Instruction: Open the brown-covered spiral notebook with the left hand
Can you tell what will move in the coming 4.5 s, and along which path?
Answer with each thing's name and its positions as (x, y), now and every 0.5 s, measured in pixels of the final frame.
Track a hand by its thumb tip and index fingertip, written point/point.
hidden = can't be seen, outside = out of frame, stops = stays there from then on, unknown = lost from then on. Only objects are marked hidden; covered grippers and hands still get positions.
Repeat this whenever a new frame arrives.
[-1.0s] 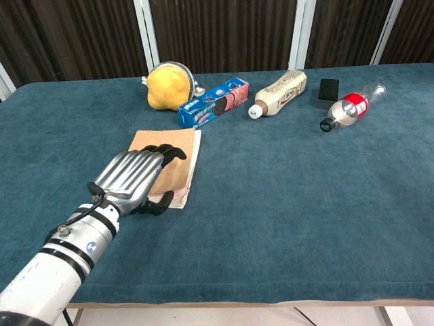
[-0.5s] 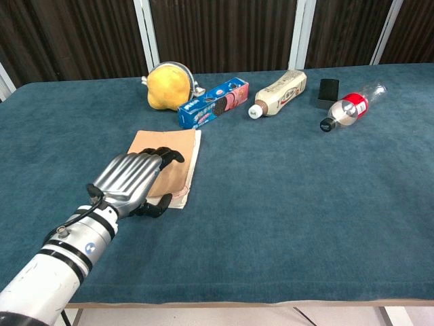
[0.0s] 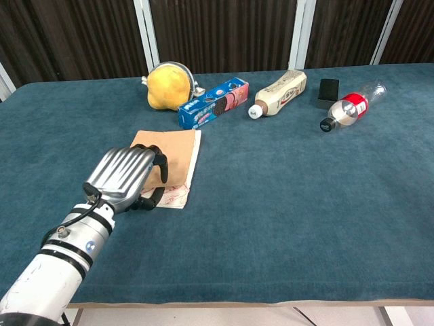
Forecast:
brown-covered spiral notebook: (156, 167) (154, 167) (146, 156) (130, 151) (121, 153) (119, 157) (120, 165) (121, 166) stops
left five-fingered robot hand: (162, 188)/(165, 181) (151, 158)/(152, 147) (105, 126)/(106, 113) (69, 138)/(68, 122) (50, 152)/(49, 128) (44, 173)/(45, 118) (22, 172)/(31, 109) outside outside outside

